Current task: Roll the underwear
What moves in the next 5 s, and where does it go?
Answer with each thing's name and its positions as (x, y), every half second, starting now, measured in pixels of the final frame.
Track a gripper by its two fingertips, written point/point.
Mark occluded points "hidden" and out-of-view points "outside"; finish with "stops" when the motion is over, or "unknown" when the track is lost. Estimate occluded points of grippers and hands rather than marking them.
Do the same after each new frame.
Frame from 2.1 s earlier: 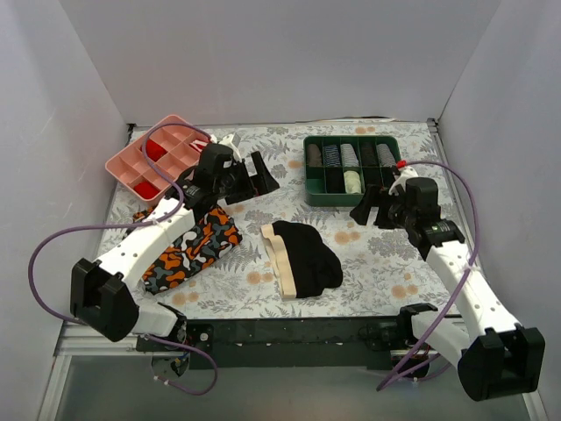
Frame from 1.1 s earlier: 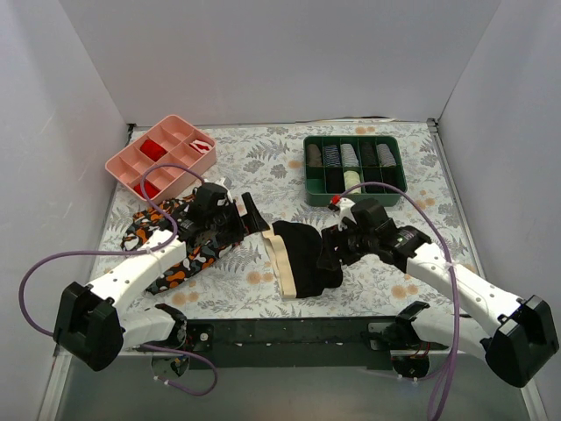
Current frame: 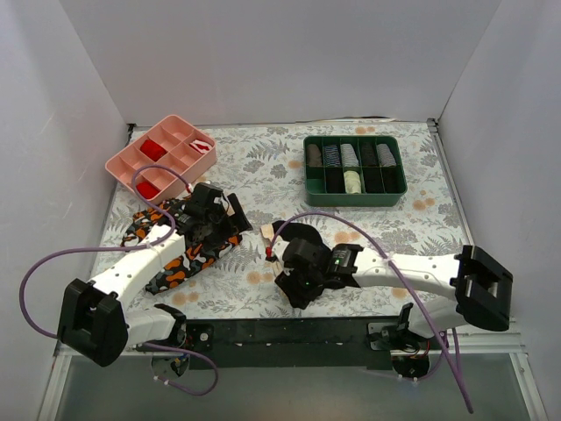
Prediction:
black underwear with beige waistband: (301, 260) (301, 260) (301, 260) (299, 259) (302, 256) (306, 253) (309, 252) (309, 253) (310, 253) (311, 253) (305, 253)
robot's left gripper: (224, 242)/(251, 227) (221, 239)/(248, 224) (220, 240)/(247, 224) (220, 240)/(247, 225) (217, 230)/(244, 215) (228, 242)/(254, 230) (250, 260)/(276, 253) (258, 259)/(275, 252) (263, 258)/(273, 252) (269, 253)/(271, 252) (268, 227)/(270, 227)
robot's right gripper: (292, 304)/(299, 293) (279, 299)/(287, 286) (283, 299)/(289, 290) (277, 271)/(277, 271) (283, 233)/(283, 233) (319, 226)/(319, 226) (323, 220)/(323, 220) (323, 225)/(323, 225) (322, 224)/(322, 224) (322, 224)/(322, 224) (320, 229)/(320, 229)

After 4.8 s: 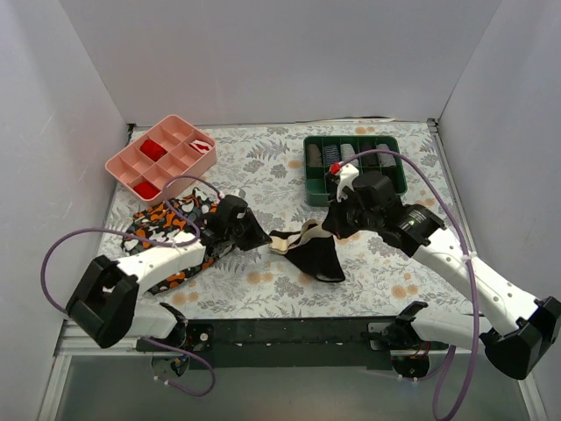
black underwear with beige waistband: (311, 251) (293, 259) (283, 265) (301, 265) (306, 256) (309, 249) (309, 249) (308, 249) (308, 250) (310, 252) (315, 257)
robot's left gripper: (269, 240)/(271, 239) (251, 235)/(253, 234) (246, 243)/(248, 242) (268, 235)/(270, 234) (269, 219)/(271, 217) (269, 220)/(277, 208) (266, 212)/(279, 200) (268, 254)/(283, 245) (263, 267)/(278, 258) (264, 282)/(278, 274) (275, 254)/(293, 246)
robot's right gripper: (322, 225)/(322, 225) (315, 256)/(315, 256) (320, 244)/(320, 244) (342, 232)/(342, 232) (354, 233)/(354, 233) (354, 230)/(359, 231) (341, 229)/(350, 230) (313, 266)/(313, 266) (318, 281)/(318, 281) (327, 285)/(327, 285) (345, 270)/(345, 270)

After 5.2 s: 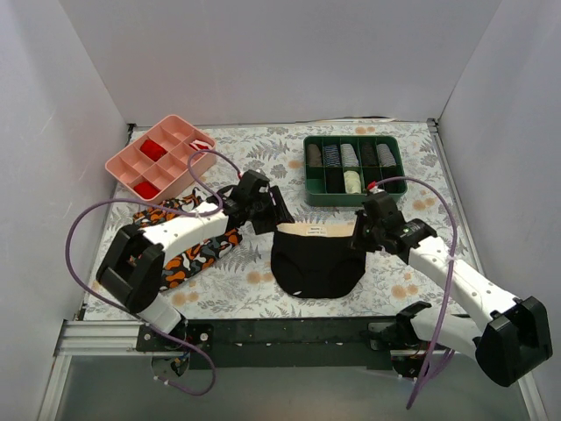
black underwear with beige waistband: (317, 259) (317, 259) (317, 259) (310, 257) (304, 255) (304, 255) (305, 255) (305, 256) (304, 257) (301, 258) (300, 260)
robot's left gripper: (277, 228)/(293, 221) (286, 222)/(296, 218) (282, 226)/(291, 222) (270, 230)/(279, 226) (263, 221)/(279, 215) (258, 242)/(274, 234) (259, 245)/(275, 237) (265, 248)/(280, 240) (259, 262)/(274, 254) (256, 244)/(273, 237) (256, 238)/(272, 232)
robot's right gripper: (349, 244)/(349, 244) (352, 236)/(352, 236) (354, 235)/(354, 235) (356, 238)/(356, 238) (348, 229)/(348, 229) (339, 239)/(339, 239) (347, 244)/(347, 244) (345, 244)/(345, 244) (345, 244)/(345, 244) (342, 251)/(342, 251) (342, 251)/(342, 251)

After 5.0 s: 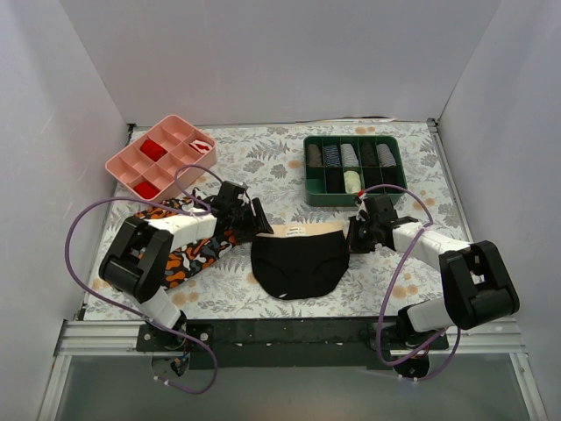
robot's left gripper: (256, 238)/(272, 232) (251, 238)/(268, 231) (269, 202)/(292, 193) (303, 212)/(329, 207) (317, 219)/(341, 215) (337, 226)/(358, 223) (333, 229)/(352, 226) (329, 231)/(345, 229) stops
robot's right gripper: (342, 251)/(342, 251) (340, 253)/(343, 253) (344, 242)/(354, 244) (346, 260)/(354, 263) (345, 263)/(350, 265) (347, 259)/(352, 260) (345, 260)/(349, 262) (343, 260)/(347, 261) (342, 263)/(347, 264) (341, 260)/(348, 262) (339, 259)/(344, 261)

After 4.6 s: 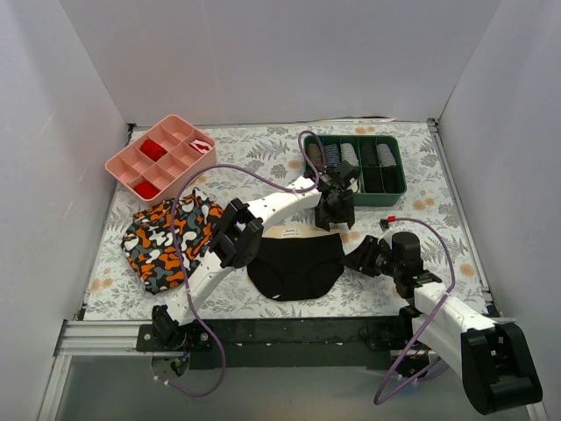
robot's left gripper: (328, 229)/(348, 227) (327, 226)/(346, 224) (329, 222)/(345, 220) (333, 223)/(346, 221) (332, 224)/(345, 223) (335, 229)/(347, 229) (338, 230)/(342, 230) (339, 230)/(341, 230) (338, 226)/(340, 226) (333, 211)/(335, 210) (315, 208)/(317, 207)
robot's right gripper: (340, 259)/(347, 261) (340, 259)/(344, 261) (342, 262)/(343, 262) (342, 262)/(343, 262) (343, 262)/(343, 262) (343, 262)/(343, 262) (343, 262)/(343, 262) (344, 262)/(344, 262) (350, 249)/(350, 249) (336, 255)/(336, 255) (319, 256)/(319, 256)

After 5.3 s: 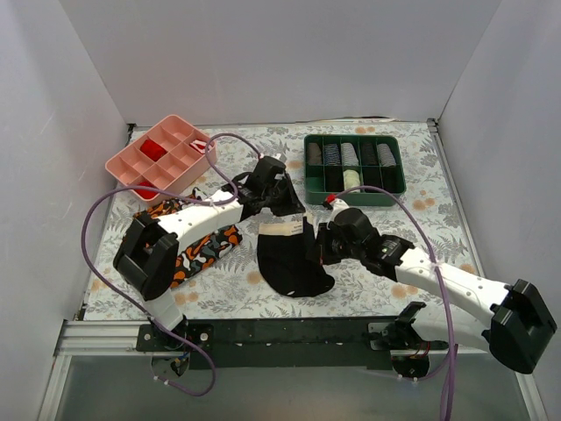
black underwear with beige waistband: (292, 258) (288, 257) (286, 258) (279, 258) (274, 258) stops
robot's left gripper: (302, 209)/(304, 208) (282, 211)/(284, 210) (263, 222)/(265, 221) (259, 223)/(261, 222) (257, 219)/(258, 218) (254, 220)/(256, 219) (247, 212)/(263, 204) (245, 204)/(260, 196) (251, 231)/(259, 227) (252, 241)/(259, 237) (253, 246)/(259, 243)
robot's right gripper: (307, 255)/(307, 255) (287, 259)/(287, 259) (277, 265)/(277, 265) (265, 259)/(265, 259) (254, 254)/(254, 254) (251, 255)/(251, 255) (246, 236)/(260, 232) (301, 215)/(304, 215) (285, 217)/(285, 217) (266, 220)/(266, 220) (268, 218)/(268, 218)

